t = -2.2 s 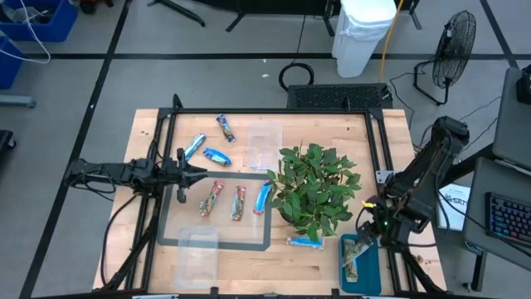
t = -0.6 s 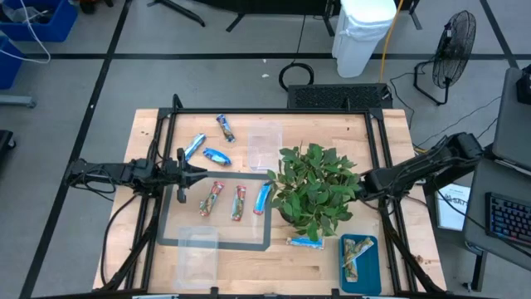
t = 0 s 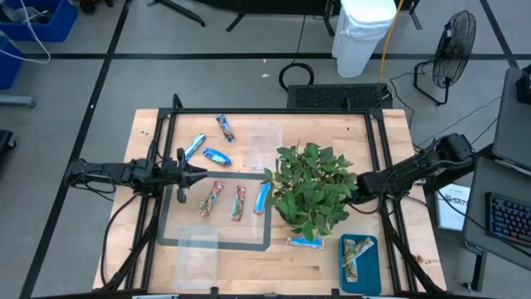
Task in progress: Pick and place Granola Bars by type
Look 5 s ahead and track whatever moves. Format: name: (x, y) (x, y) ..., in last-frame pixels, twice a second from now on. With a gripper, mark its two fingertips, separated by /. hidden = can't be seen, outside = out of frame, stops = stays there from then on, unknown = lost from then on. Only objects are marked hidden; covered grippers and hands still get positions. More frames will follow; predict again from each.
blue granola bar: hidden hidden hidden hidden hidden hidden (346, 157) (366, 173) (378, 204) (377, 228) (376, 251)
robot's right gripper: (321, 205)/(324, 195) (323, 205)/(324, 200) (324, 204)/(324, 204) (331, 197)/(331, 197) (332, 179)/(332, 179) (336, 164)/(336, 164) (348, 153)/(348, 153) (377, 149)/(377, 149) (375, 194)/(375, 194) (383, 219)/(383, 219) (379, 240)/(379, 240)

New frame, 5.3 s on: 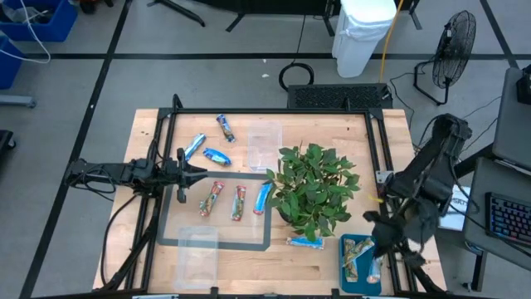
blue granola bar: (376, 265) (370, 267) (363, 269) (360, 270) (358, 269) (357, 269) (357, 269) (357, 269) (357, 269) (357, 268) (356, 263)
robot's right gripper: (377, 256)/(377, 256) (366, 268)/(366, 268) (366, 264)/(366, 264) (368, 264)/(368, 264) (364, 266)/(364, 266) (363, 264)/(363, 264) (364, 265)/(364, 265) stops

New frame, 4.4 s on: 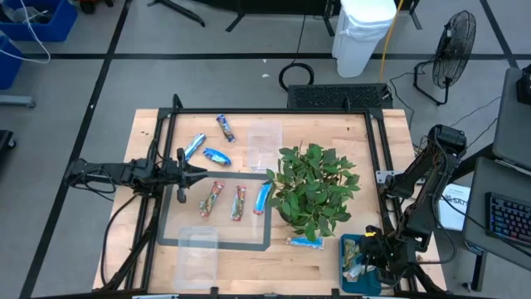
robot's right gripper: (363, 265)/(363, 265) (364, 268)/(363, 263) (355, 263)/(353, 255) (337, 244)/(335, 237) (325, 237)/(323, 231) (323, 242)/(320, 236) (317, 250)/(313, 243) (310, 255)/(310, 255) (305, 240)/(305, 240) (307, 245)/(307, 245) (310, 251)/(310, 251)

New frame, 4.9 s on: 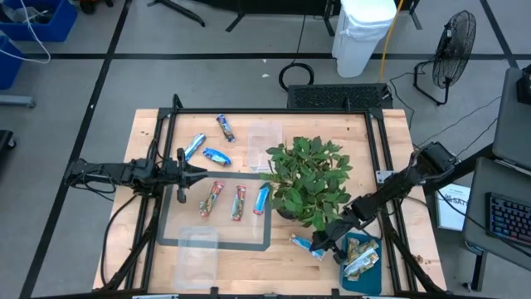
blue granola bar: (307, 246) (308, 238) (312, 230) (314, 223) (314, 222) (314, 221) hidden hidden hidden hidden hidden
robot's right gripper: (310, 251)/(310, 251) (310, 242)/(310, 242) (315, 225)/(315, 225) (320, 213)/(320, 213) (318, 213)/(318, 213) (314, 229)/(314, 229) (325, 216)/(325, 216) (327, 202)/(327, 202) (339, 189)/(341, 185) (339, 192)/(342, 184) (336, 194)/(338, 188)

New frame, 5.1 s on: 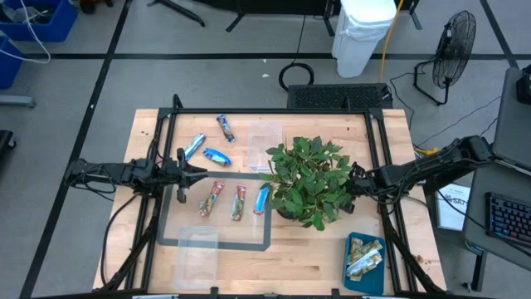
blue granola bar: hidden hidden (324, 210) (324, 210) (324, 210) (323, 213) (323, 216) hidden hidden (348, 214) (350, 221)
robot's right gripper: (337, 192)/(338, 190) (332, 191)/(332, 191) (327, 201)/(327, 199) (325, 196)/(326, 186) (323, 196)/(324, 188) (324, 199)/(324, 194) (324, 197)/(324, 197) (320, 192)/(320, 192) (333, 191)/(333, 191) (353, 194)/(353, 194) (371, 220)/(371, 220)

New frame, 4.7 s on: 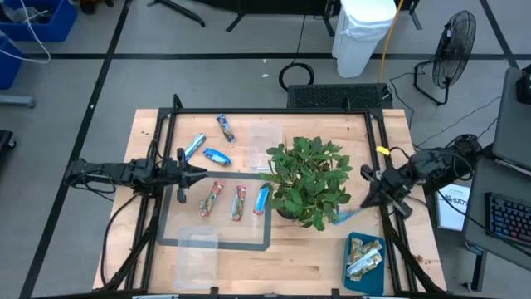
blue granola bar: (363, 260) (363, 261) (363, 262) (363, 262) (364, 264) (364, 266) (371, 271) stops
blue granola bar: (348, 214) (352, 226) (355, 238) (357, 241) (359, 246) (359, 248) (358, 266) (358, 262) (359, 258) stops
robot's right gripper: (363, 204)/(363, 204) (372, 231)/(372, 231) (353, 234)/(353, 234) (337, 219)/(337, 219) (355, 240)/(355, 240) (369, 258)/(369, 258) (372, 268)/(372, 268) (356, 251)/(356, 251) (341, 204)/(341, 204) (336, 194)/(336, 194) (337, 172)/(337, 172)

